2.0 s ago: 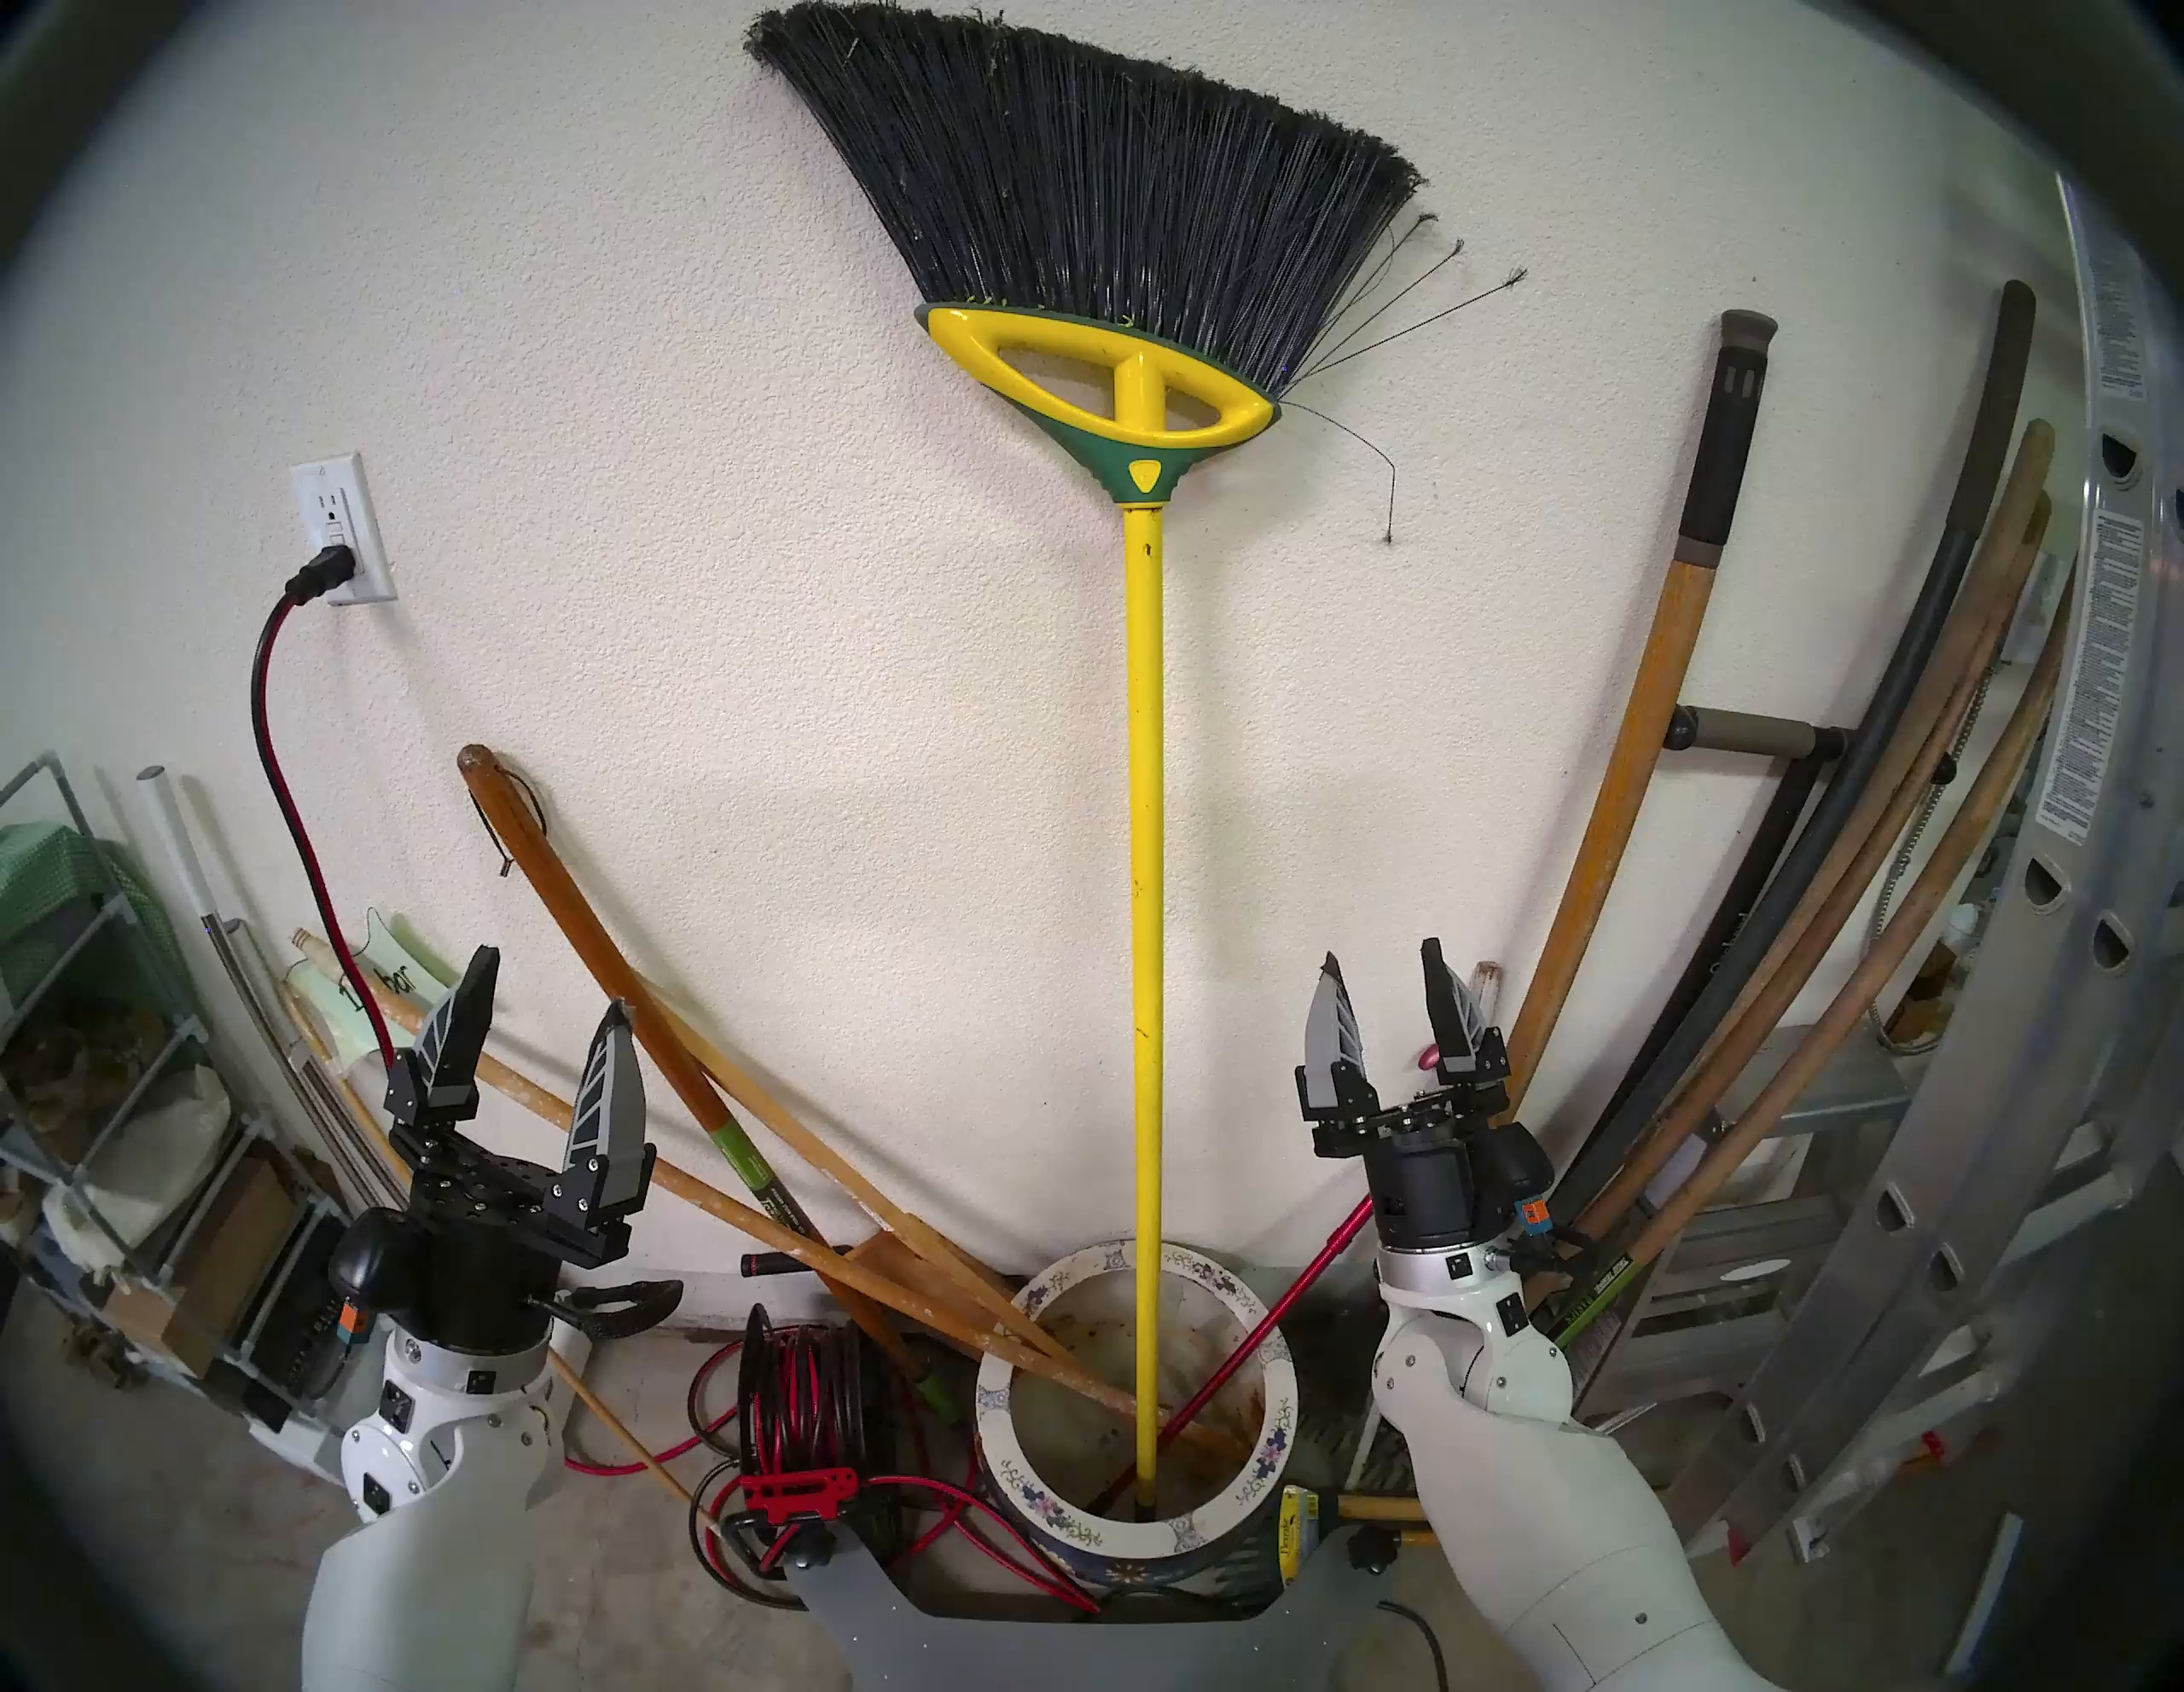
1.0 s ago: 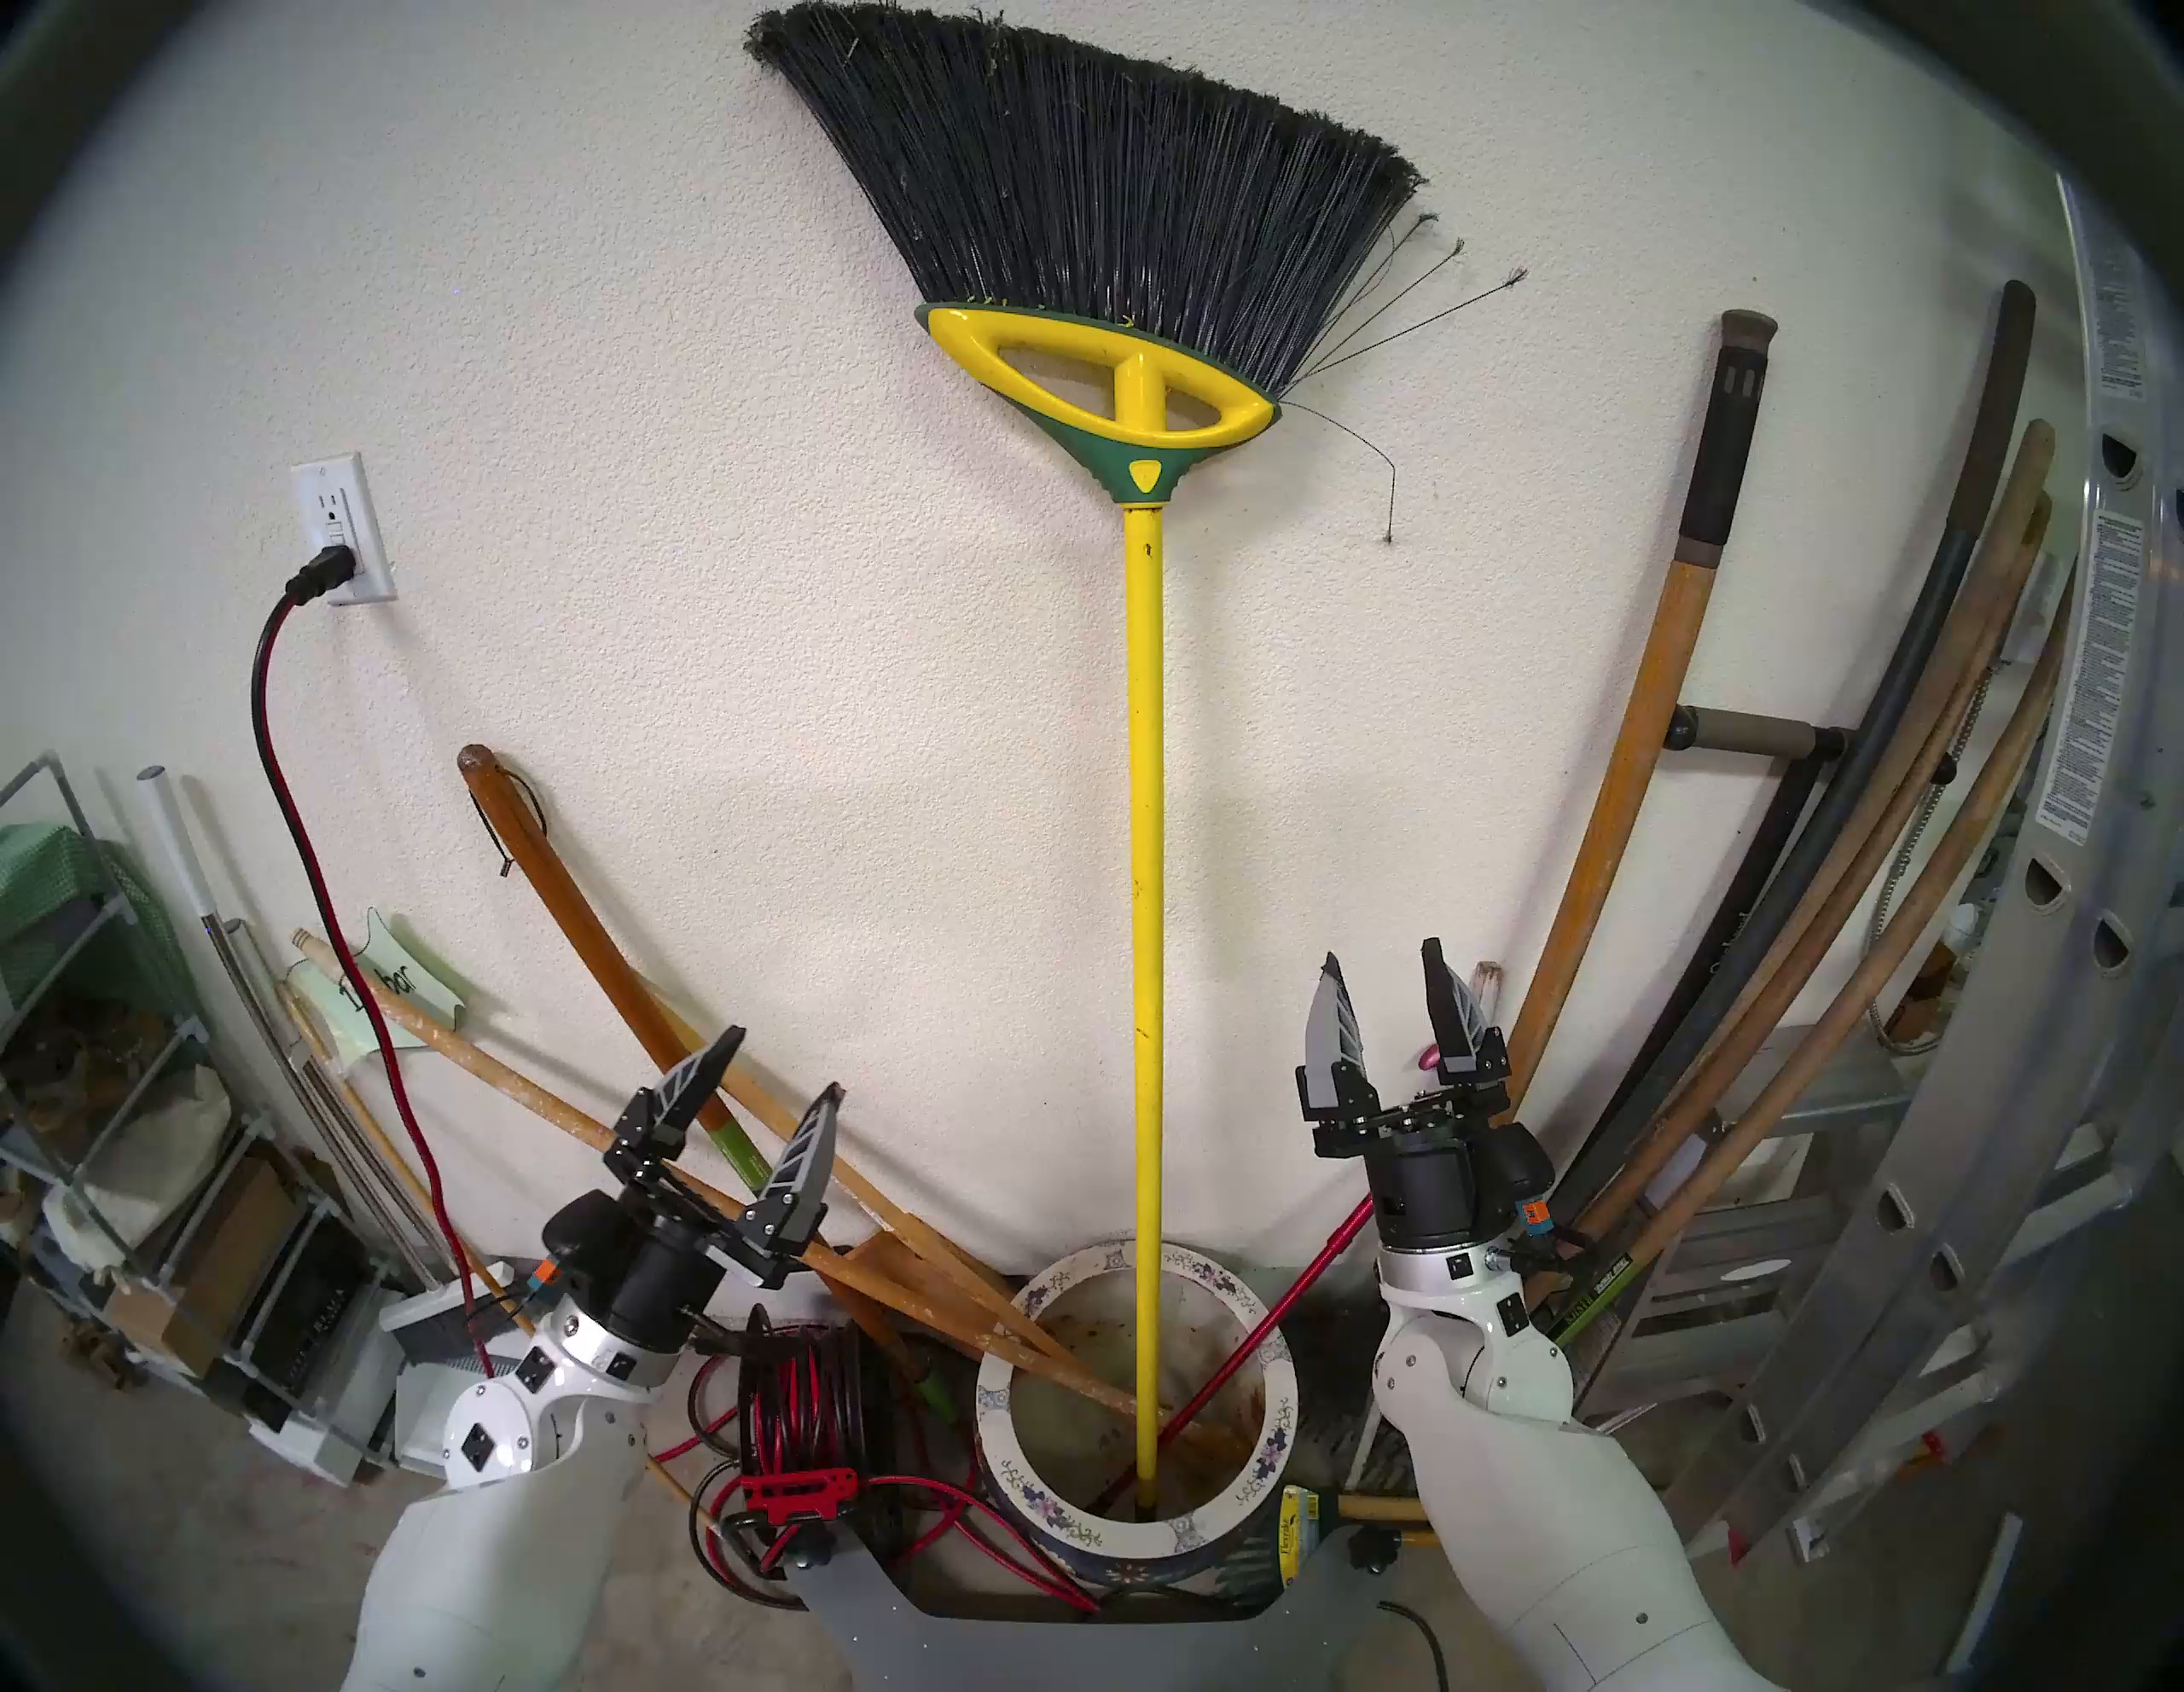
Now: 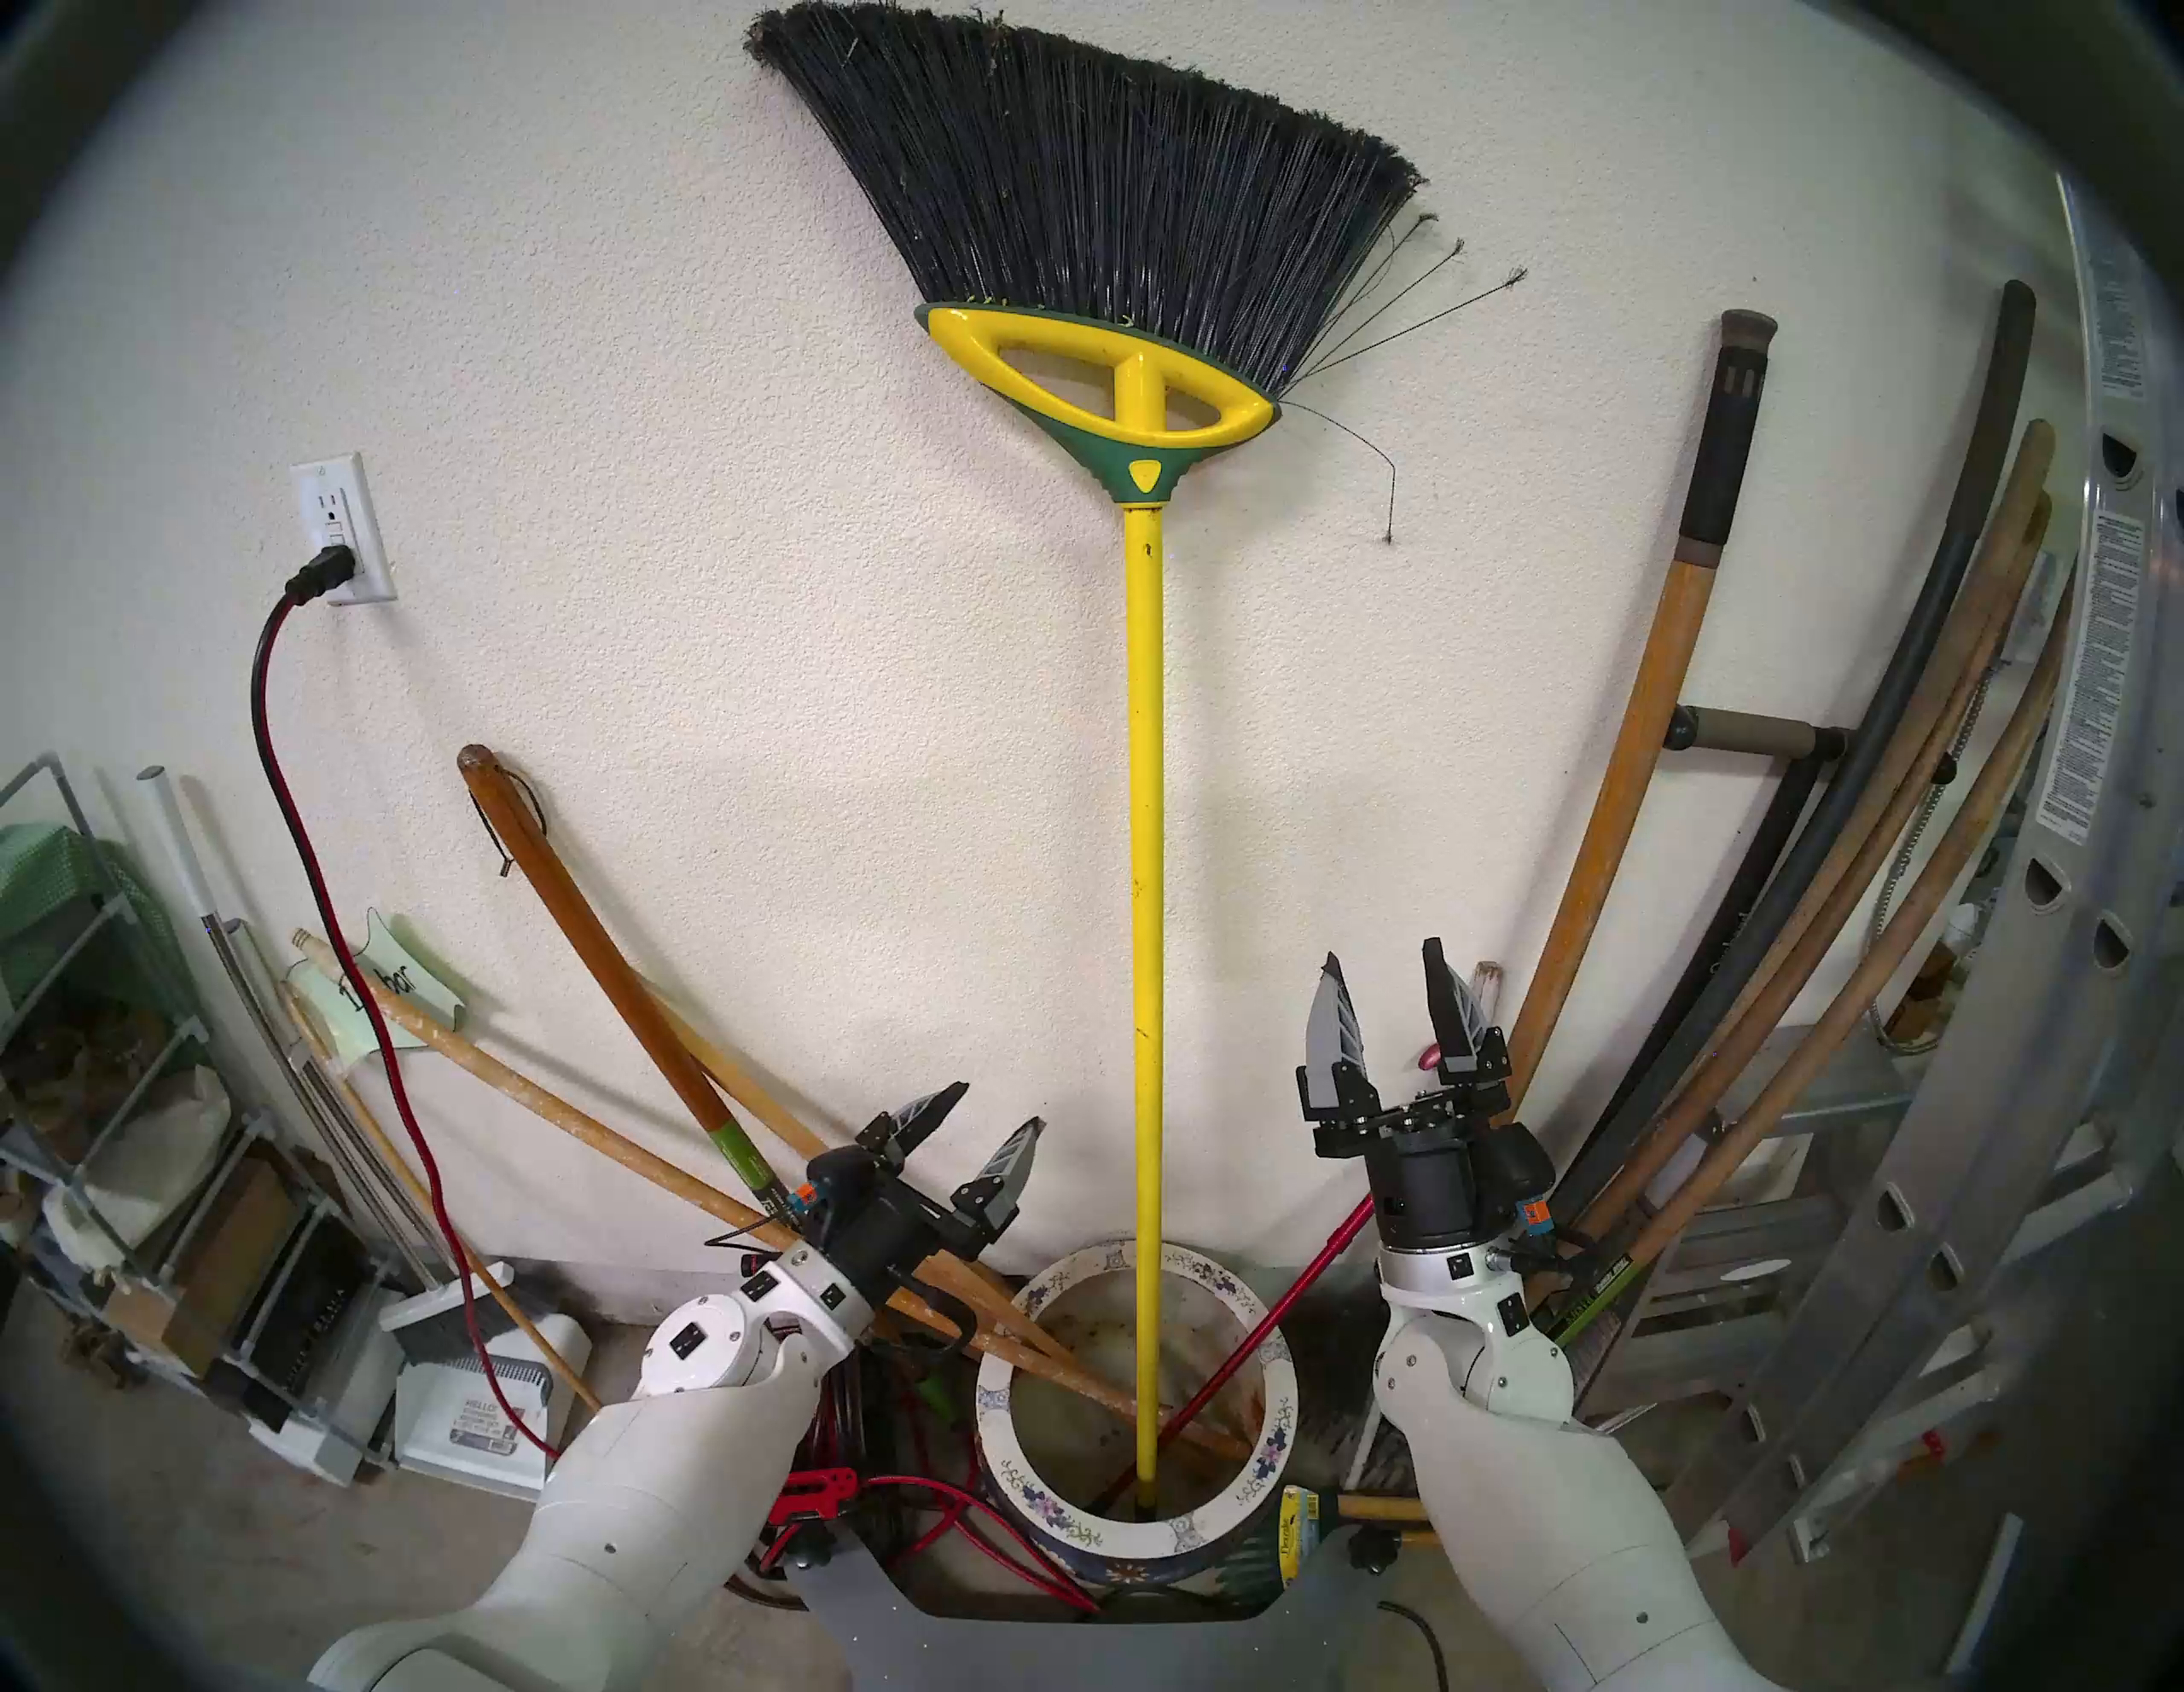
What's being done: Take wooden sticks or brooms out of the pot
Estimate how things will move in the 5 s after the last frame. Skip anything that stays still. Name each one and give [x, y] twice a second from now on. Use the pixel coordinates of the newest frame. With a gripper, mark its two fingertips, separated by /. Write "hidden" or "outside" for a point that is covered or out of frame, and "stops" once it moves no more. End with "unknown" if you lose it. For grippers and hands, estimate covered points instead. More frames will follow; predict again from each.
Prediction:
yellow broom with black bristles: [1140, 648] [1140, 648] [1144, 648] [1163, 648] [1191, 648] [1232, 648] [1261, 652] [1254, 652] [1282, 657] [1331, 664] [1307, 662]
robot's left gripper: [966, 1085]/[1034, 1116] [1061, 1093]/[1125, 1123] [1139, 1117]/[1200, 1146] [1166, 1134]/[1228, 1161] [1166, 1147]/[1231, 1174] [1195, 1161]/[1217, 1171] [1214, 1167]/[1230, 1175] [1201, 1171]/[1217, 1180] [1211, 1190]/[1227, 1201] [1245, 1221]/[1261, 1234] [1222, 1212]/[1237, 1224]
robot's right gripper: [1421, 948]/[1333, 961] [1421, 948]/[1333, 961] [1421, 948]/[1333, 961] [1422, 948]/[1333, 961] [1422, 948]/[1333, 961] [1422, 948]/[1333, 961] [1422, 948]/[1333, 961] [1386, 942]/[1298, 959] [1306, 980]/[1225, 999] [1278, 984]/[1201, 1001] [1235, 975]/[1196, 986]

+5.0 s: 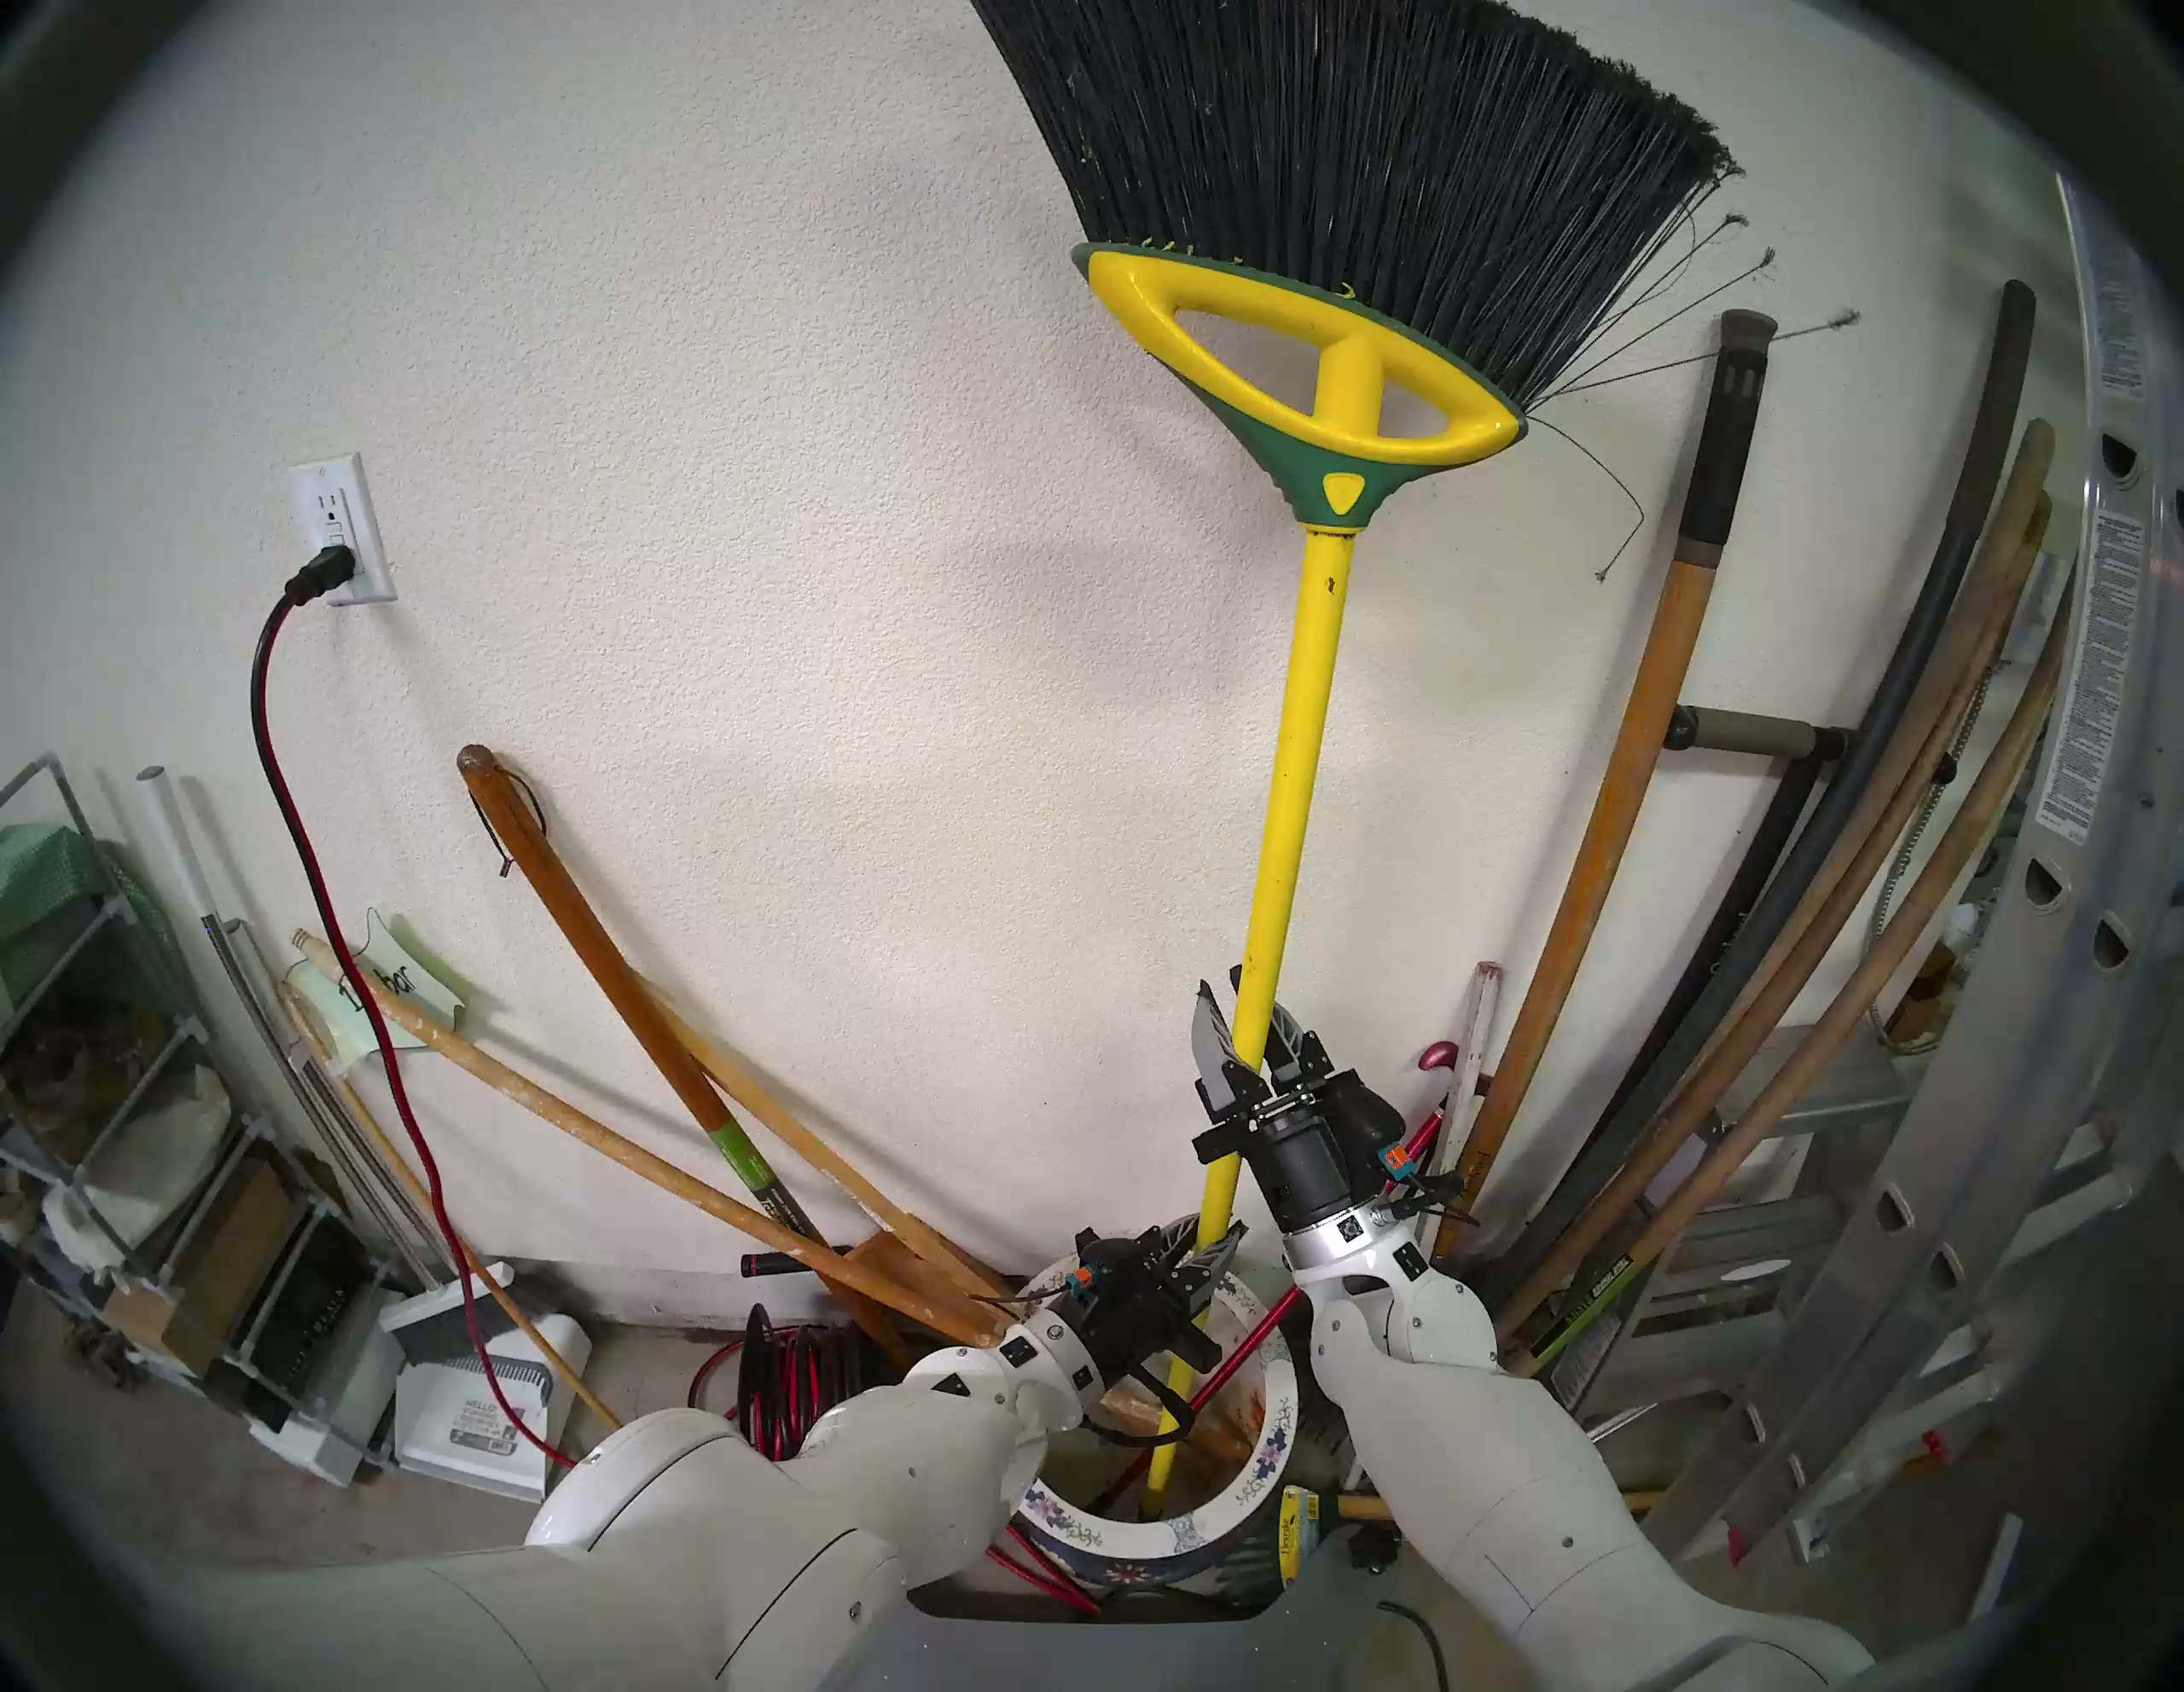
yellow broom with black bristles: [1307, 662] [1333, 653] [1338, 624] [1348, 553] [1228, 488] [1207, 442] [1187, 396] [1169, 350] [1137, 303] [1029, 255] [973, 206]
robot's left gripper: [1222, 1212]/[1237, 1224] [1216, 1208]/[1231, 1220] [1191, 1174]/[1205, 1184] [1154, 1107]/[1168, 1116] [1174, 1096]/[1189, 1104] [1163, 1067]/[1178, 1074] [1125, 1019]/[1140, 1025] [1113, 984]/[1127, 991] [1085, 961]/[1099, 967] [1040, 944]/[1053, 950] [1004, 918]/[1015, 925]
robot's right gripper: [1235, 975]/[1196, 986] [1231, 971]/[1195, 985] [1206, 937]/[1189, 944] [1177, 875]/[1161, 882] [1147, 836]/[1133, 840] [1110, 794]/[1095, 796] [1111, 741]/[1096, 740] [1099, 693]/[1084, 691] [1066, 653]/[1052, 650] [985, 618]/[971, 616] [919, 563]/[904, 561]

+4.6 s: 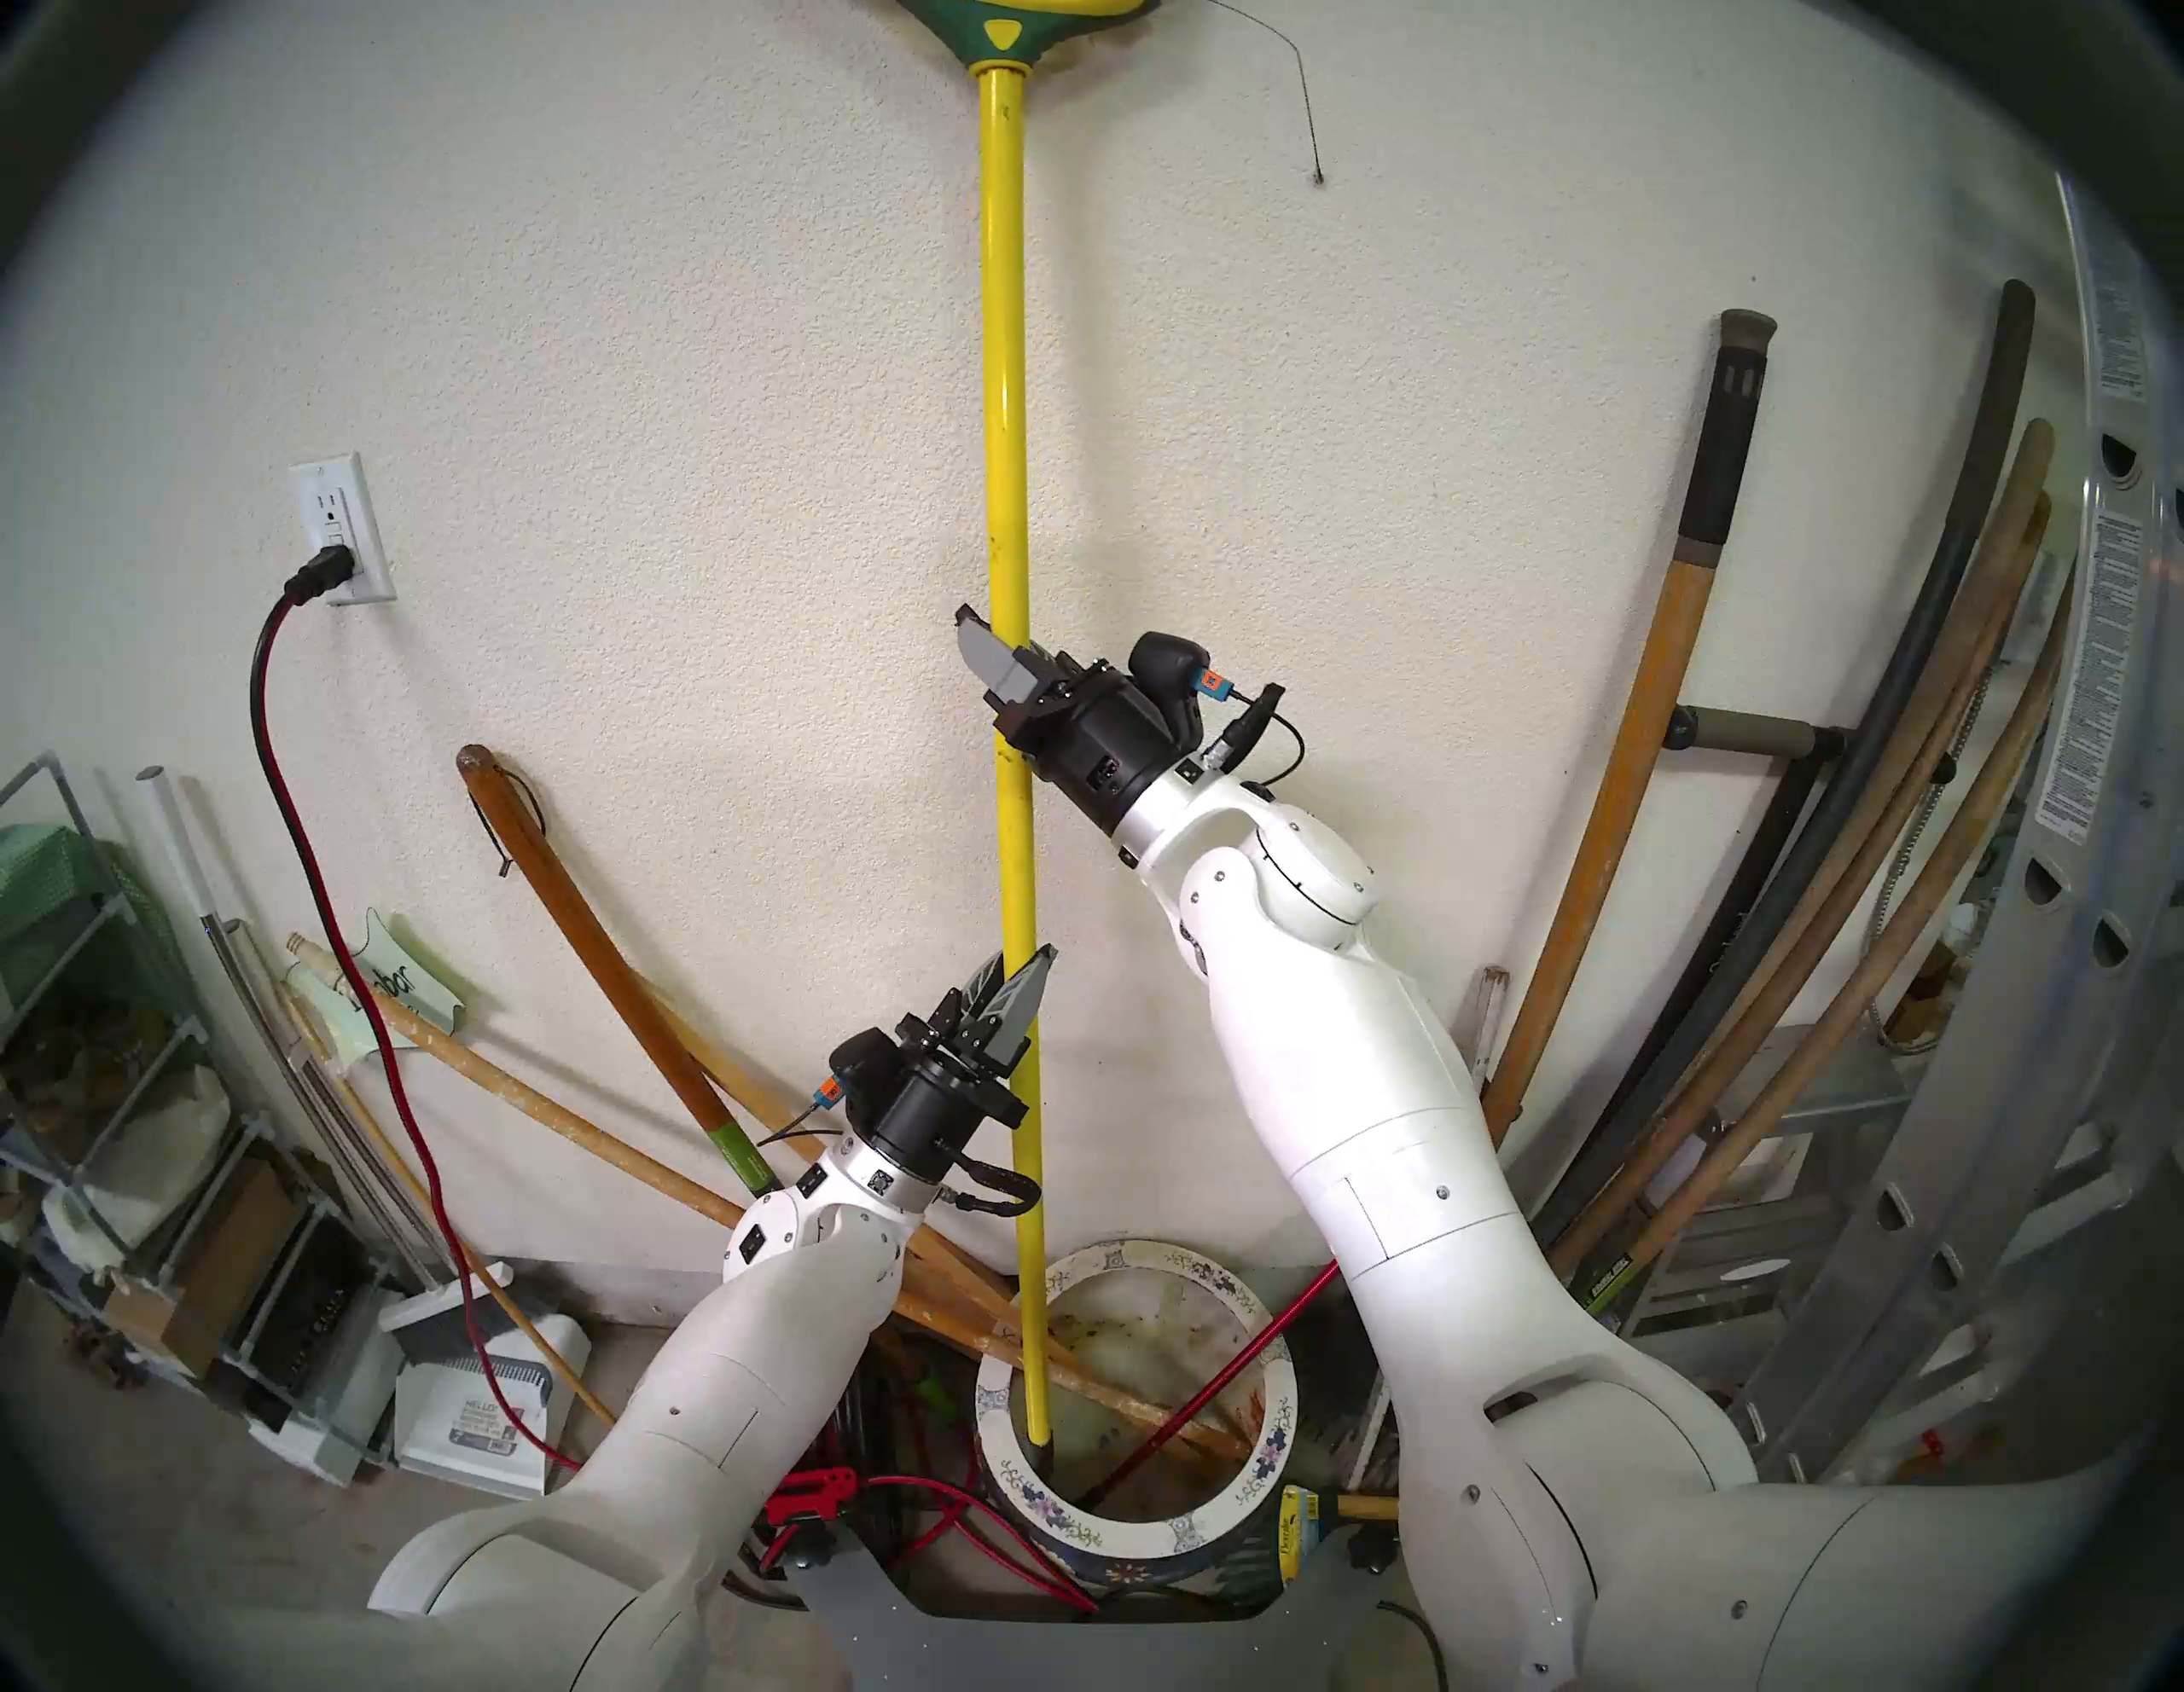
yellow broom with black bristles: [1003, 246] [966, 196] [928, 146] [892, 102] [869, 93] [868, 138] [879, 204] [905, 235] [932, 266] [916, 364] [900, 462]
robot's left gripper: [1029, 939]/[1042, 946] [999, 913]/[1011, 920] [973, 895]/[984, 903] [924, 863]/[935, 871] [876, 859]/[888, 866] [869, 902]/[882, 908] [886, 942]/[899, 946] [944, 1051]/[946, 1051] stops
robot's right gripper: [965, 608]/[951, 606] [911, 554]/[896, 552] [883, 511]/[870, 509] [842, 457]/[827, 455] [798, 446]/[783, 444] [798, 506]/[784, 506] [823, 562]/[809, 563] [899, 578]/[885, 577] [887, 610]/[873, 610] [873, 726]/[859, 725] [843, 830]/[829, 832]

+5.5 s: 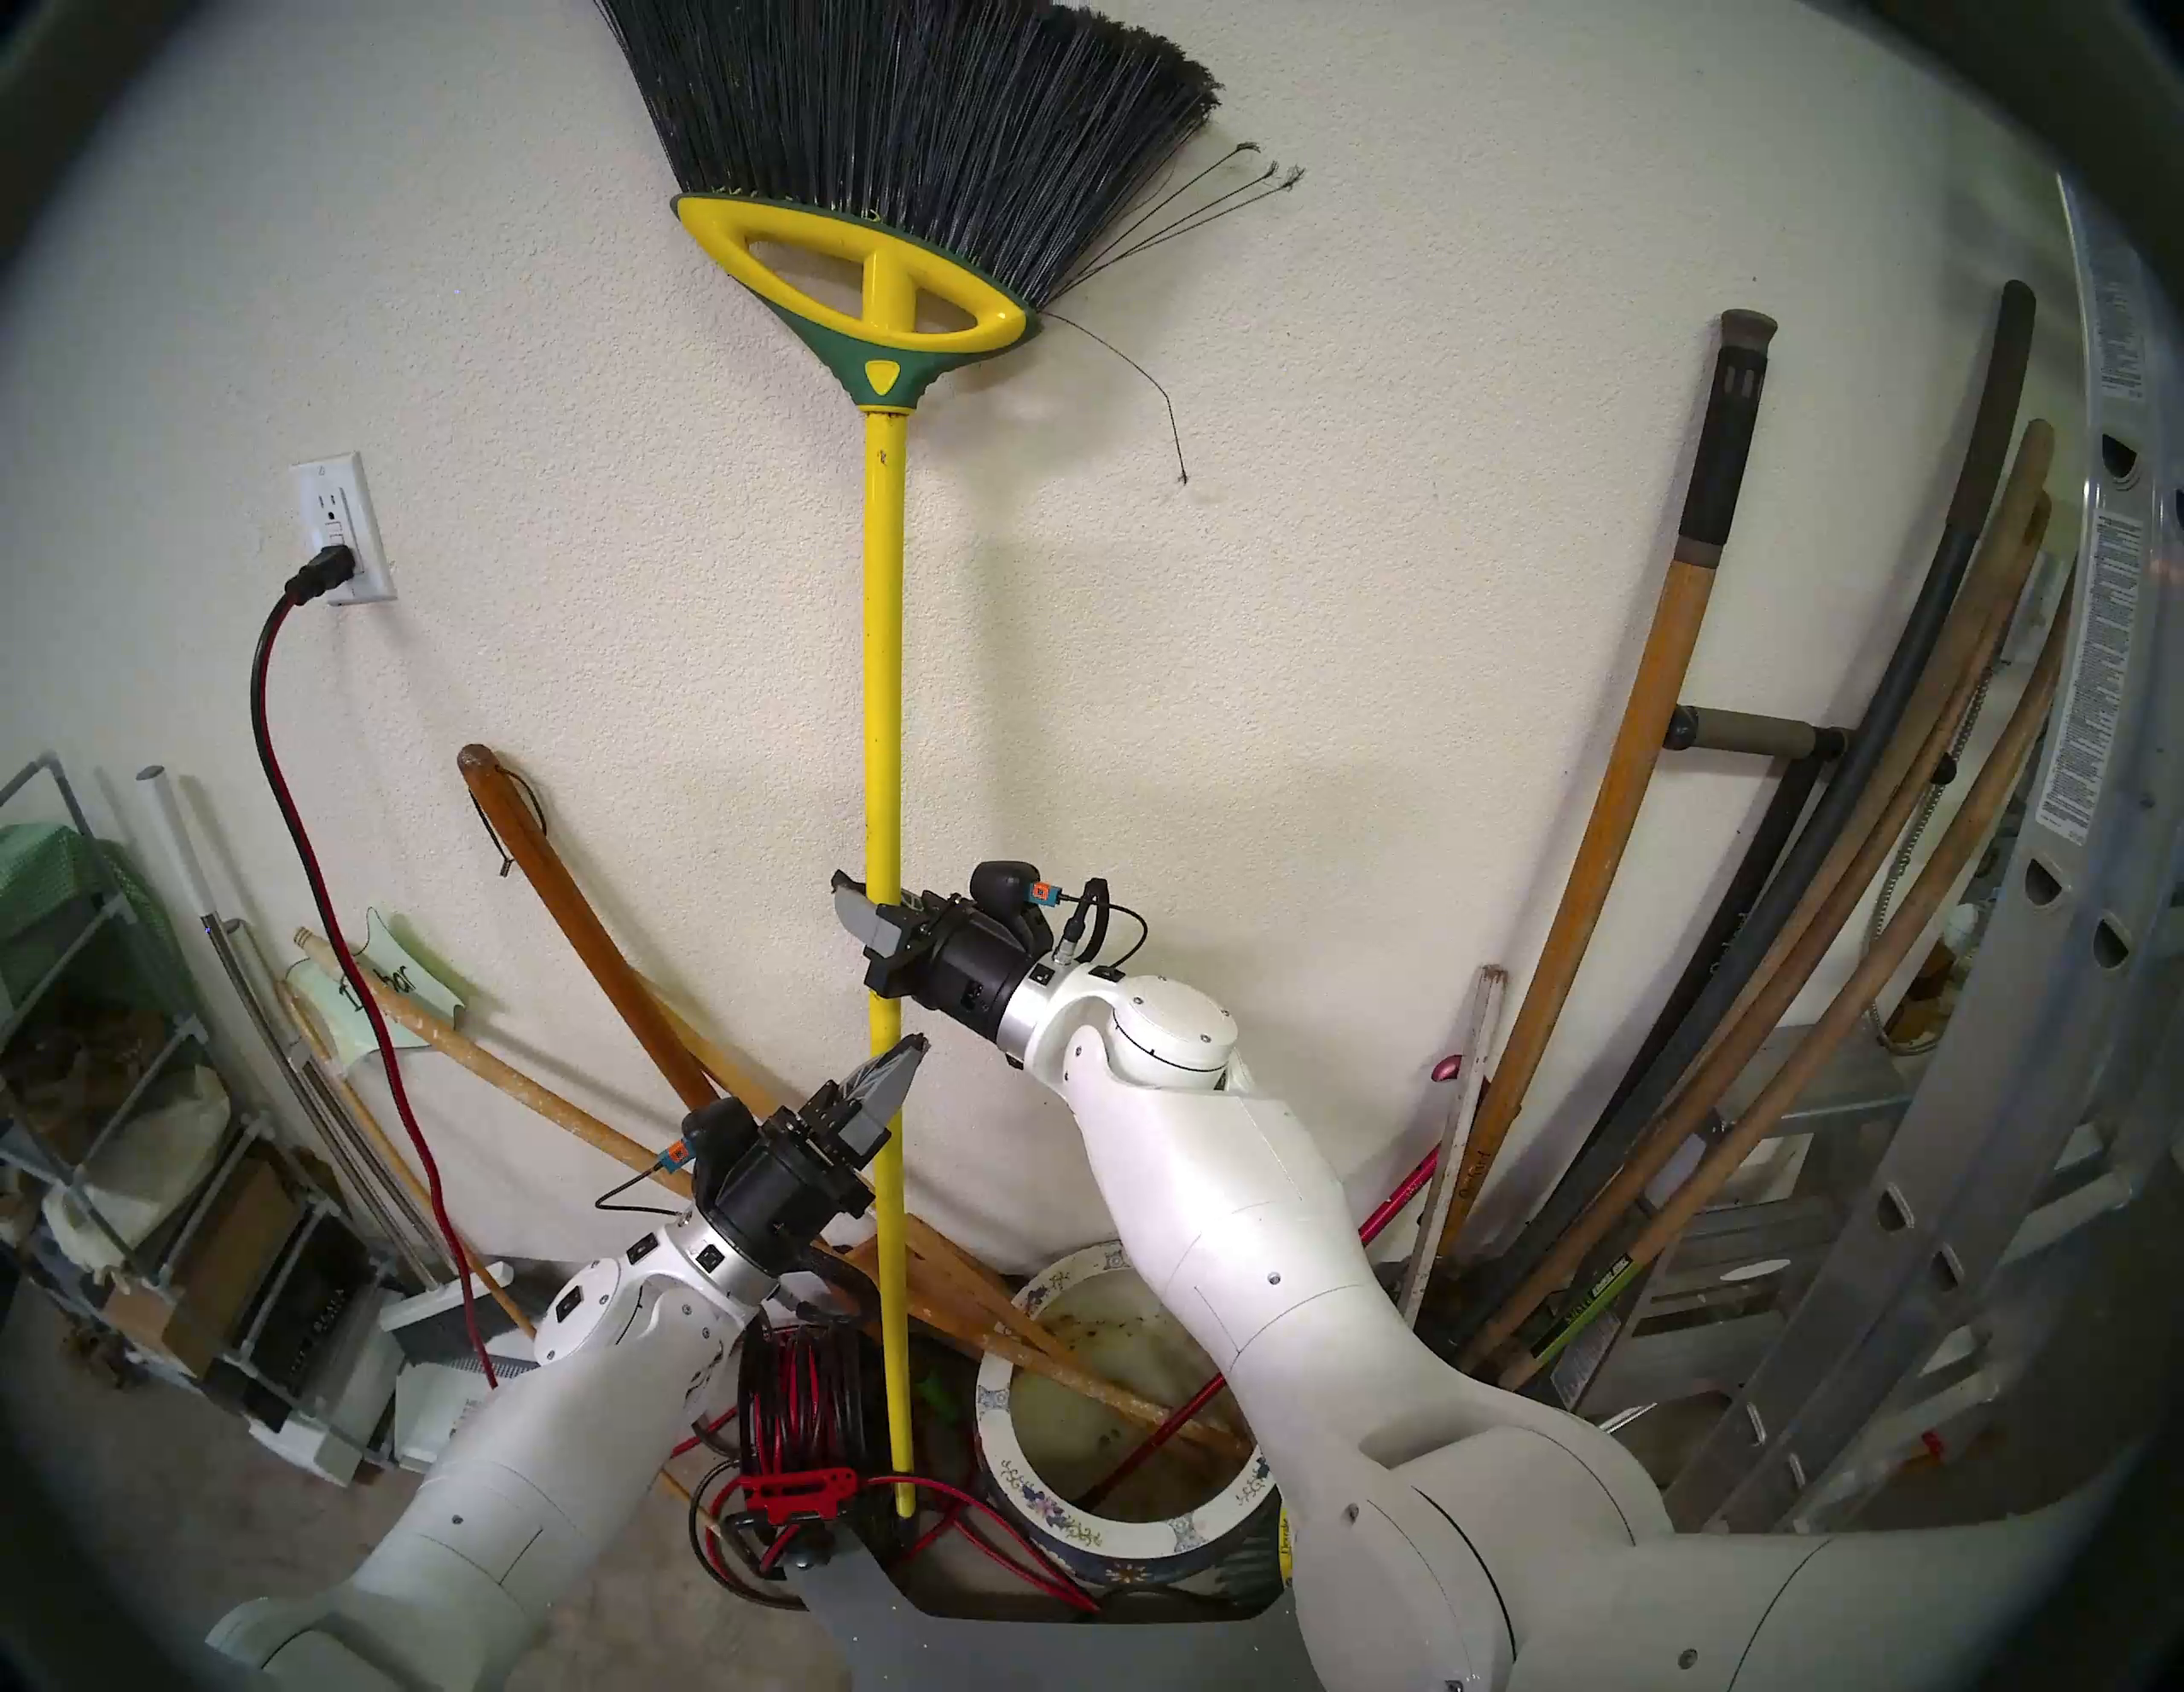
yellow broom with black bristles: [884, 559] [895, 579] [900, 593] [896, 604] [892, 605] [883, 611] [867, 639] [867, 693] stops
robot's left gripper: [915, 1040]/[917, 1041] [925, 1069]/[927, 1070] [900, 1097]/[951, 1138] [869, 1123]/[926, 1174] [879, 1159]/[935, 1203] [910, 1176]/[954, 1204] [938, 1199]/[949, 1207] [935, 1230]/[947, 1237] stops
robot's right gripper: [836, 881]/[822, 885] [846, 896]/[832, 900] [846, 906]/[833, 911] [844, 920]/[831, 924] [842, 919]/[829, 924] [851, 921]/[837, 926] [856, 940]/[842, 944] [861, 980]/[848, 983] [868, 973]/[854, 977] [857, 950]/[831, 961] [885, 892]/[808, 933]

